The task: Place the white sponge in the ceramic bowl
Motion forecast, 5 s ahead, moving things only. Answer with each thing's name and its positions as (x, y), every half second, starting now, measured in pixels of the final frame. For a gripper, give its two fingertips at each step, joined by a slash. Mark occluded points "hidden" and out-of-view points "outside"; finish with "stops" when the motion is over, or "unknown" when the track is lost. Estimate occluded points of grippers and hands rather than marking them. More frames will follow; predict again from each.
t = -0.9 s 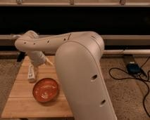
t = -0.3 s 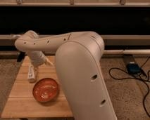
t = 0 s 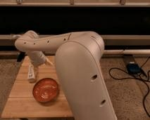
robot's right gripper: (36, 75)/(52, 67) (36, 75)/(52, 67) (36, 75)/(52, 67) (40, 74)/(55, 67) (48, 73)/(62, 67) (55, 73)/(68, 67) (57, 76)/(70, 70) (58, 77)/(70, 71) (60, 77)/(73, 72) (61, 77)/(75, 73) (62, 79)/(75, 75)

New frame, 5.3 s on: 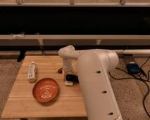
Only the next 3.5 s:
white sponge: (69, 80) (67, 79) (64, 77) (57, 74) (48, 78) (44, 83) (44, 85) (44, 85)
robot's right gripper: (64, 79)/(73, 76) (66, 77)/(68, 76) (64, 73)/(64, 72) (55, 71)/(56, 70) (46, 74)/(47, 74) (38, 82)/(46, 77) (34, 84)/(49, 75) (34, 83)/(49, 74)

